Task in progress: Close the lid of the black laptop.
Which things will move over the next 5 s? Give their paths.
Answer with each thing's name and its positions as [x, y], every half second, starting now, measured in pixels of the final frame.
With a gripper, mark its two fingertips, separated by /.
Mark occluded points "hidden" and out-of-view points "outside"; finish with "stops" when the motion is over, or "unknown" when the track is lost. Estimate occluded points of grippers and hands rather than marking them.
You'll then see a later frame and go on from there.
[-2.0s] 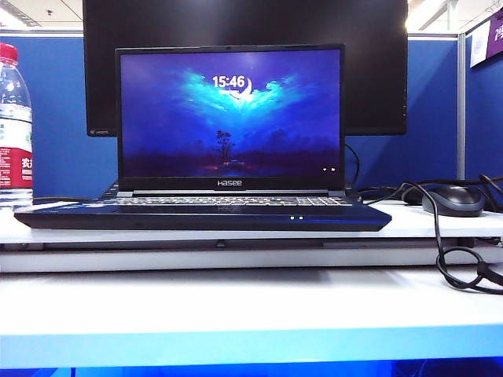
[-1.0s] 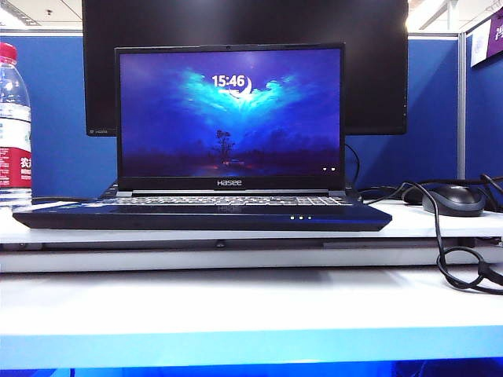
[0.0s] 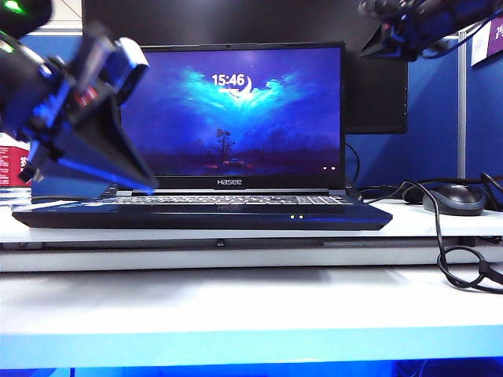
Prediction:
black laptop: [220, 145] [220, 145] [220, 144] [218, 141] [213, 138] [209, 140] [206, 144] [204, 150] stops
robot's left gripper: [153, 185]/[153, 185] [155, 226]/[155, 226] [169, 223]/[169, 223] [170, 222]/[170, 222] [170, 222]/[170, 222] [173, 219]/[173, 219] [173, 220]/[173, 220] [173, 220]/[173, 220] [184, 208]/[184, 208] [198, 71]/[198, 71] outside
robot's right gripper: [364, 51]/[364, 51] [347, 60]/[347, 60] [340, 57]/[340, 57] [334, 62]/[334, 62] [314, 66]/[314, 66] [290, 67]/[290, 67] [293, 84]/[293, 84] [288, 94]/[288, 94] [282, 98]/[282, 98] stops

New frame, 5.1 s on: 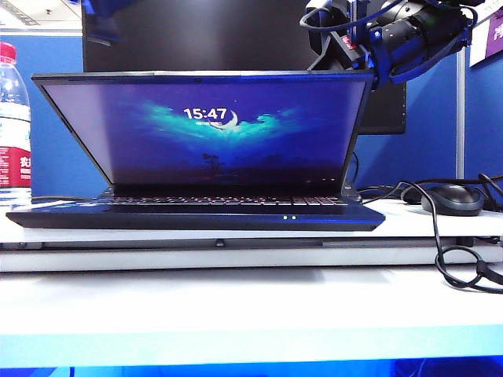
black laptop: [203, 153] [203, 153] [201, 159] [199, 178] [198, 199] [196, 211] stops
robot's left gripper: outside [133, 63]/[133, 63] [127, 109]/[127, 109] [126, 134]/[126, 134] [125, 142]/[125, 142] [135, 137]/[135, 137] outside outside outside outside outside
robot's right gripper: [282, 98]/[282, 98] [282, 98]/[282, 98] [282, 101]/[282, 101] [292, 122]/[292, 122] [302, 163]/[302, 163] [296, 134]/[296, 134] outside outside outside outside outside

